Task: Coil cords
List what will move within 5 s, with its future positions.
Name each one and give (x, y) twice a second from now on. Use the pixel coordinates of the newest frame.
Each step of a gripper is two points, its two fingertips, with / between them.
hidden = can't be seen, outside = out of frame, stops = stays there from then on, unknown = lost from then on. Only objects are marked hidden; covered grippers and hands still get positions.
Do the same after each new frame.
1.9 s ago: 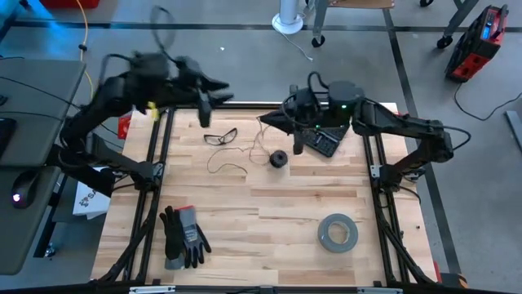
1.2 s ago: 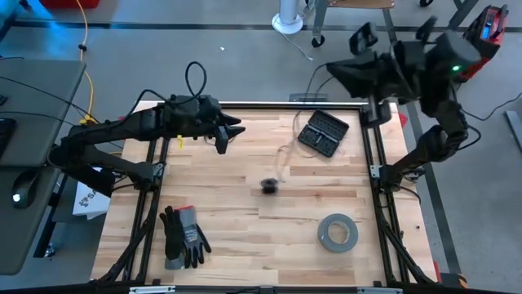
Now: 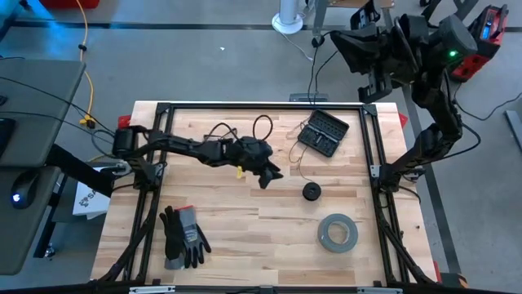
black cord spool: (312, 191) (312, 191) (312, 191) (312, 191) (312, 191) (312, 191) (301, 198) (273, 210) (253, 207) (246, 194) (241, 185)
thin cord: (310, 110) (310, 110) (311, 110) (311, 110) (311, 110) (311, 109) (306, 123) (283, 153) (261, 167) (257, 164) (254, 161)
robot's left gripper: (277, 169)/(280, 174) (290, 175)/(294, 179) (299, 170)/(302, 176) (299, 172)/(300, 175) (302, 170)/(303, 173) (301, 173)/(301, 174) (301, 175)/(301, 175) (254, 165)/(254, 165) (228, 147)/(228, 147) (217, 136)/(217, 136) (225, 128)/(225, 128)
robot's right gripper: (329, 32)/(329, 32) (330, 34)/(330, 34) (329, 36)/(329, 36) (333, 35)/(333, 35) (332, 36)/(332, 36) (333, 36)/(333, 36) (320, 42)/(320, 40) (280, 91)/(281, 86) (266, 117)/(267, 112) (267, 149)/(268, 145) (270, 149)/(272, 146)

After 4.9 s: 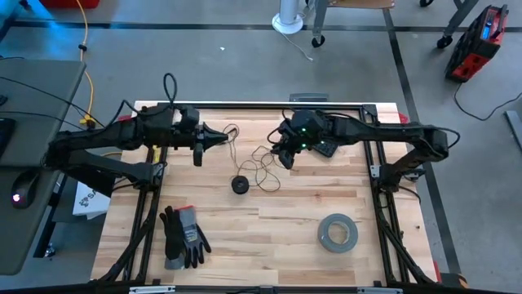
black cord spool: (240, 185) (243, 181) (242, 172) (246, 170) (252, 171) (256, 171) stops
thin cord: (254, 163) (250, 154) (243, 142) (234, 135) (224, 129) (218, 126) (220, 131) (223, 136) (225, 140) stops
robot's left gripper: (226, 136)/(226, 136) (219, 104)/(219, 104) (219, 83)/(219, 83) (181, 31)/(181, 31) outside (163, 29)/(163, 29) (171, 50)/(171, 50) (175, 57)/(175, 57) (184, 70)/(184, 70) (181, 67)/(181, 67) (180, 66)/(180, 66)
robot's right gripper: (271, 152)/(273, 148) (272, 150)/(274, 148) (270, 160)/(271, 157) (267, 148)/(268, 144) (267, 149)/(269, 145) (267, 149)/(269, 145) (269, 156)/(270, 153) (269, 157)/(270, 154) (270, 173)/(271, 169) (269, 175)/(271, 172) (276, 179)/(279, 178)

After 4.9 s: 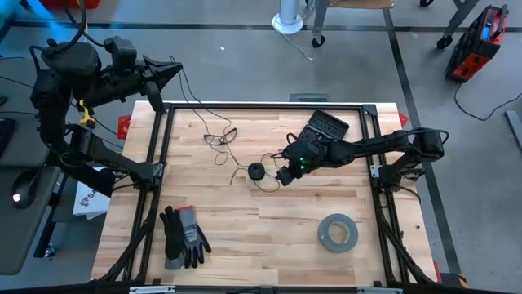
black cord spool: (256, 171) (256, 171) (256, 171) (256, 172) (257, 173) (258, 175) (261, 178) (264, 182) (275, 179) (308, 156) (277, 168)
thin cord: (225, 140) (225, 140) (225, 140) (225, 140) (224, 141) (227, 146) (237, 155) (246, 165) (253, 159) (257, 154) (258, 154)
robot's left gripper: (180, 66)/(180, 66) (180, 66)/(180, 66) (180, 67)/(180, 67) (180, 67)/(180, 67) (180, 67)/(180, 67) (177, 70)/(180, 75) (176, 72)/(181, 80) (185, 80)/(192, 88) (195, 90)/(203, 98) (215, 110)/(220, 117) (209, 110)/(214, 117)
robot's right gripper: (276, 179)/(279, 178) (265, 181)/(268, 180) (261, 174)/(264, 175) (260, 174)/(263, 174) (260, 172)/(260, 172) (258, 165)/(258, 165) (264, 141)/(264, 141) (273, 109)/(273, 109) (307, 67)/(307, 67) (312, 49)/(312, 49) (306, 55)/(306, 55)

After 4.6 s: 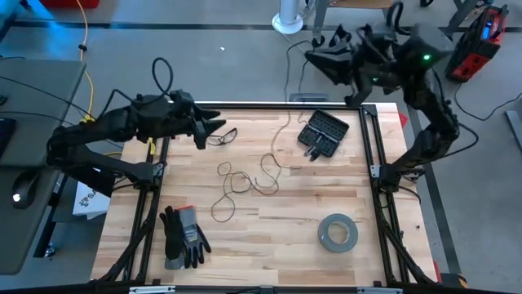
black cord spool: (314, 151) (268, 172) (272, 184) (299, 173) (320, 163) stops
thin cord: (258, 153) (258, 154) (260, 160) (260, 173) (259, 185) (263, 185) stops
robot's left gripper: (217, 114)/(223, 121) (207, 108)/(212, 115) (204, 110)/(210, 117) (204, 109)/(210, 116) (204, 109)/(210, 115) (205, 110)/(210, 119) (217, 147)/(219, 151) (212, 132)/(216, 134) (229, 138)/(232, 139) (231, 143)/(233, 145) (231, 142)/(233, 144)
robot's right gripper: (305, 53)/(305, 53) (307, 56)/(307, 56) (308, 61)/(308, 54) (325, 93)/(319, 73) (315, 171)/(319, 158) (321, 195)/(331, 183) (315, 218)/(325, 209) (334, 184)/(345, 175) (315, 163)/(327, 165) stops

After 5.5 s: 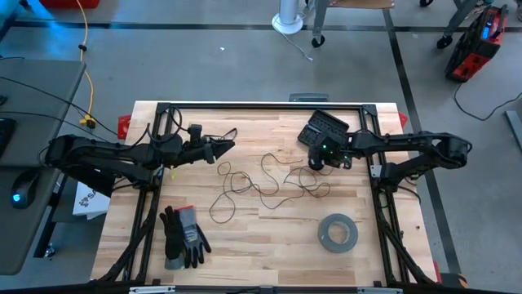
black cord spool: (316, 162) (300, 149) (279, 119) (269, 102) (263, 107) (263, 107) (265, 100) (266, 94) (263, 95) (258, 98) (252, 104)
thin cord: (266, 185) (263, 183) (258, 179) (256, 176) stops
robot's left gripper: (231, 141)/(233, 143) (229, 131)/(230, 134) (231, 116)/(228, 118) (238, 102)/(238, 113) (236, 100)/(237, 112) (230, 97)/(230, 109) (227, 95)/(224, 105) (222, 87)/(220, 97) (217, 86)/(215, 96) (227, 100)/(226, 110) (237, 106)/(237, 118)
robot's right gripper: (315, 162)/(323, 164) (306, 153)/(306, 153) (279, 115)/(279, 115) (269, 112)/(269, 112) (268, 112)/(268, 112) (268, 114)/(268, 114) (270, 107)/(270, 107) (272, 101)/(272, 101) (273, 104)/(273, 104) (262, 105)/(262, 105) (257, 110)/(257, 110)

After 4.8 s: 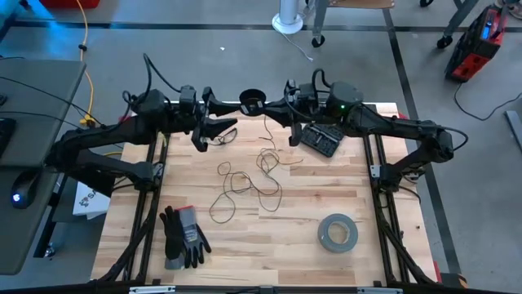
black cord spool: (252, 103) (251, 107) (242, 105) (229, 101) (216, 97) (229, 102) (228, 101) (250, 108) (256, 118) (249, 125) (228, 142)
robot's left gripper: (237, 108)/(236, 119) (241, 108)/(241, 119) (242, 113)/(242, 113) (213, 106)/(213, 106) (206, 104)/(206, 104) (219, 110)/(219, 110) (219, 108)/(219, 108) (241, 114)/(241, 114) (247, 124)/(247, 124) (237, 133)/(237, 133) (217, 144)/(217, 144)
robot's right gripper: (258, 109)/(258, 109) (257, 113)/(257, 113) (257, 113)/(257, 112) (260, 128)/(260, 116) (242, 131)/(242, 121) (239, 127)/(239, 118) (239, 127)/(239, 127) (237, 130)/(237, 130) (239, 115)/(239, 115) (243, 102)/(243, 102) (244, 96)/(244, 96)

